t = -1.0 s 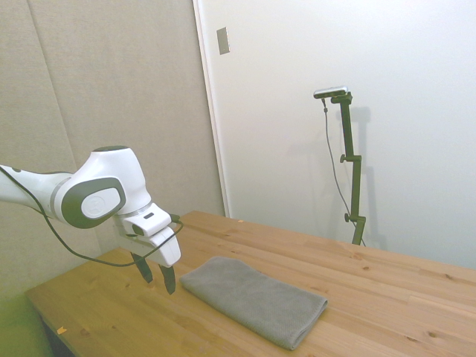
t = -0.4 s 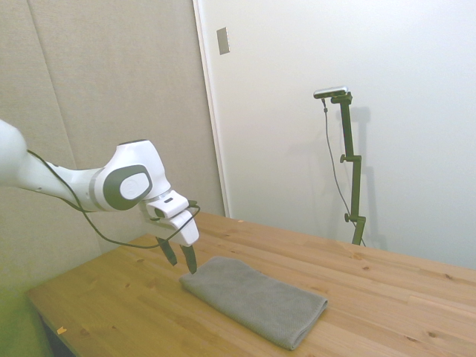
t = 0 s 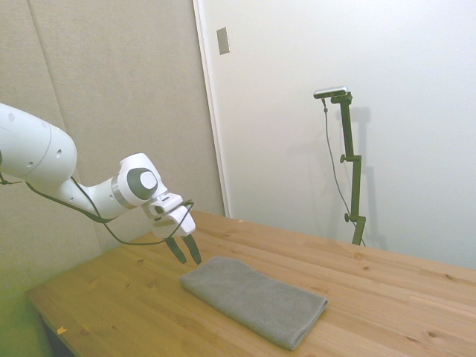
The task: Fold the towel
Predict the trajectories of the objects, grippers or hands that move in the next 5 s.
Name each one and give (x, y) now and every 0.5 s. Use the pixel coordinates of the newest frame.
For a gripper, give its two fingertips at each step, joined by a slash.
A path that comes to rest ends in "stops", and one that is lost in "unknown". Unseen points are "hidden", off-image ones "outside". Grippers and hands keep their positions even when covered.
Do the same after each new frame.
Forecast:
gray towel: (255, 300) (255, 300) (255, 300) (255, 300) (255, 300) (255, 300) (254, 297) (253, 292) (258, 287) (266, 290) (274, 302)
gripper: (201, 261)/(187, 260) (198, 262)/(188, 265) (208, 265)/(198, 268) (212, 267)/(202, 270) (213, 272)/(204, 274) (210, 276)/(206, 277) (207, 276)/(207, 276) (209, 258)/(209, 258) (233, 243)/(232, 243) (247, 253)/(246, 253) (269, 285)/(269, 284)

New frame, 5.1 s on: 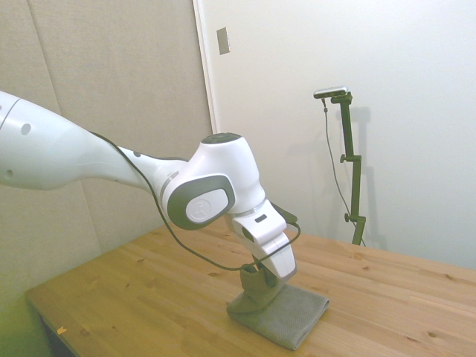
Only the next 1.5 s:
gripper: (272, 286)/(271, 286) (280, 288)/(280, 287) (284, 288)/(277, 281) (281, 276)/(261, 260)

